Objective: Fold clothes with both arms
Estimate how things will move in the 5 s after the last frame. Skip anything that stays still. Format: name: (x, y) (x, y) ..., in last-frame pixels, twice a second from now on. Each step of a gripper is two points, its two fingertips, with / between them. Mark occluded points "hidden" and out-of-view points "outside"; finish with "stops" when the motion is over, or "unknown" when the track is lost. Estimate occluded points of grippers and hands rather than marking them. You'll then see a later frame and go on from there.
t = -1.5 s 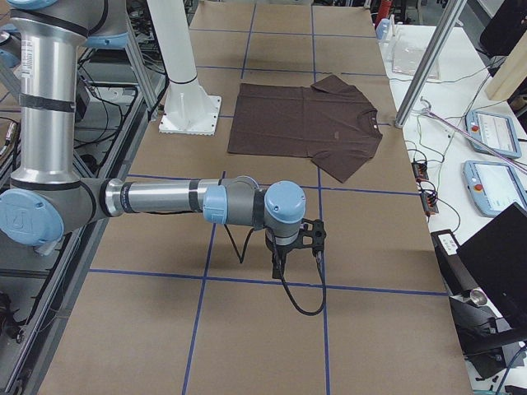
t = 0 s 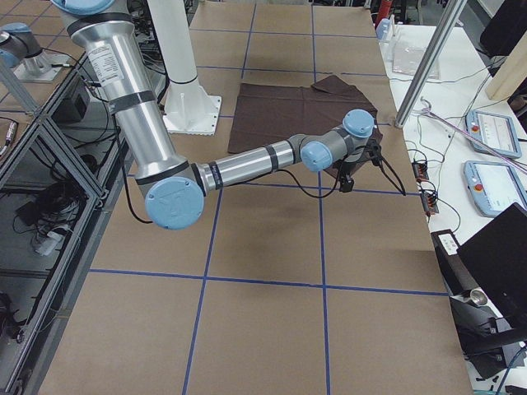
robot's right gripper: (335, 168)/(342, 190) (346, 161)/(349, 179) (343, 163)/(345, 180) (342, 168)/(344, 184) (340, 169)/(342, 184) (340, 171)/(341, 186) (340, 174)/(341, 182) (344, 168)/(344, 168) (350, 145)/(350, 145) (348, 131)/(348, 131) (347, 129)/(347, 130)

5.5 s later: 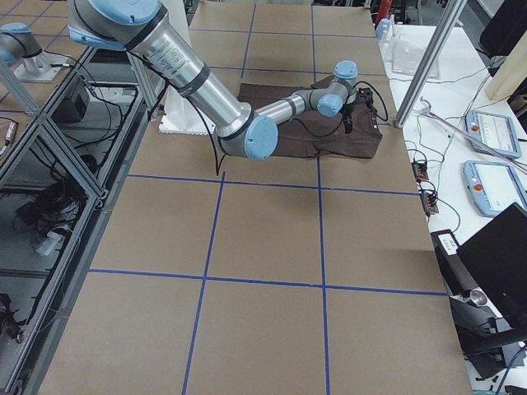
robot's left gripper: outside/(322, 5) (329, 20)/(328, 28) (333, 44)/(334, 50) (330, 65)/(332, 72) (330, 72)/(332, 80) (330, 72)/(332, 81) (330, 73)/(332, 81) (332, 76)/(333, 81) (334, 78)/(334, 80) (341, 77)/(341, 77) (345, 87)/(345, 87)
robot's right gripper: (345, 121)/(347, 132) (334, 109)/(336, 124) (316, 108)/(320, 125) (311, 109)/(314, 127) stops

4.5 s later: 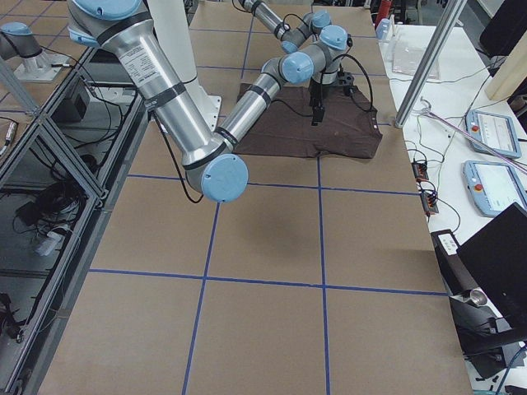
robot's left gripper: (341, 77)/(341, 78) (345, 88)/(345, 88) (338, 99)/(338, 99) (336, 98)/(339, 101) (323, 88)/(327, 95) (305, 63)/(305, 71) (298, 52)/(297, 61) stops
robot's right gripper: (311, 107)/(314, 125) (311, 108)/(314, 126) (311, 110)/(314, 128) (311, 111)/(313, 129) (305, 108)/(306, 126) (276, 118)/(273, 135) (247, 131)/(242, 146) (239, 141)/(233, 156) (235, 141)/(229, 156) (233, 145)/(230, 154) (232, 146)/(229, 153)

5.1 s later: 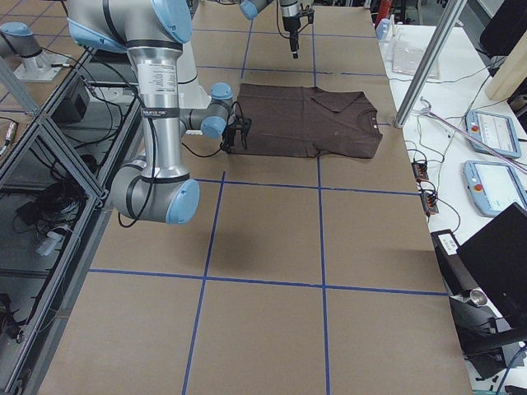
robot's left gripper: (297, 51)/(296, 59) (297, 51)/(296, 59) (297, 51)/(296, 59) (297, 50)/(296, 58) (297, 50)/(296, 58) (280, 53)/(283, 61) (251, 63)/(256, 71) (239, 76)/(244, 85) (239, 80)/(244, 88) stops
robot's right gripper: (232, 146)/(229, 153) (233, 145)/(228, 156) (232, 146)/(228, 157) (231, 152)/(230, 153) (231, 152)/(231, 152) (232, 144)/(232, 144) (235, 139)/(234, 139) stops

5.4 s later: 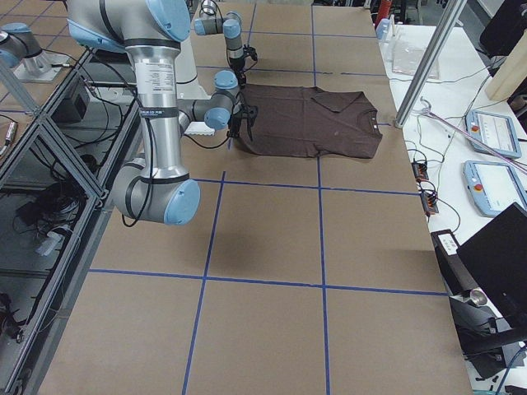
dark brown T-shirt: (306, 122) (306, 121) (306, 120) (300, 120) (293, 120) (300, 120) (308, 120) (317, 120) (319, 120) stops
robot's left gripper: (241, 85)/(243, 89) (242, 87)/(242, 87) (242, 82)/(242, 82) (232, 71)/(232, 72) (228, 67)/(228, 68) (259, 57)/(259, 58) (295, 65)/(295, 65) (319, 68)/(319, 68) (329, 74)/(329, 75) (337, 77)/(337, 78) (341, 77)/(342, 77)
robot's right gripper: (237, 137)/(237, 138) (237, 137)/(237, 138) (236, 133)/(236, 134) (223, 126)/(223, 127) (226, 120)/(226, 120) (265, 117)/(265, 118) (307, 128)/(307, 128) (328, 136)/(328, 137) (342, 133)/(342, 134) (348, 137)/(348, 137) (352, 140)/(352, 141)

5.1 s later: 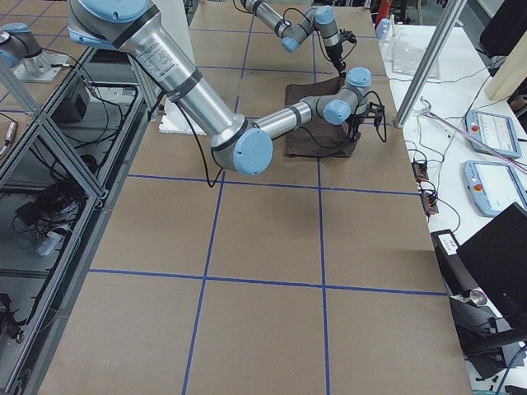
dark brown T-shirt: (323, 120) (322, 121) (321, 122) (321, 122) (321, 122) (321, 122) (321, 122) (312, 126) (302, 131) (283, 135) (264, 138)
robot's left gripper: (342, 77)/(342, 77) (343, 78)/(344, 78) (341, 74)/(347, 79) (338, 70)/(345, 76) (332, 66)/(339, 72) (331, 64)/(338, 69) (331, 63)/(338, 69) (331, 63)/(338, 68) (331, 61)/(337, 66) (326, 61)/(332, 66) (314, 67)/(319, 72)
robot's right gripper: (352, 140)/(352, 140) (353, 138)/(352, 138) (351, 130)/(348, 141) (321, 127)/(316, 144) (299, 139)/(294, 156) (292, 142)/(287, 158) (290, 147)/(287, 158) (287, 153)/(287, 154) (258, 152)/(258, 152) (207, 145)/(207, 146) (203, 131)/(200, 139)

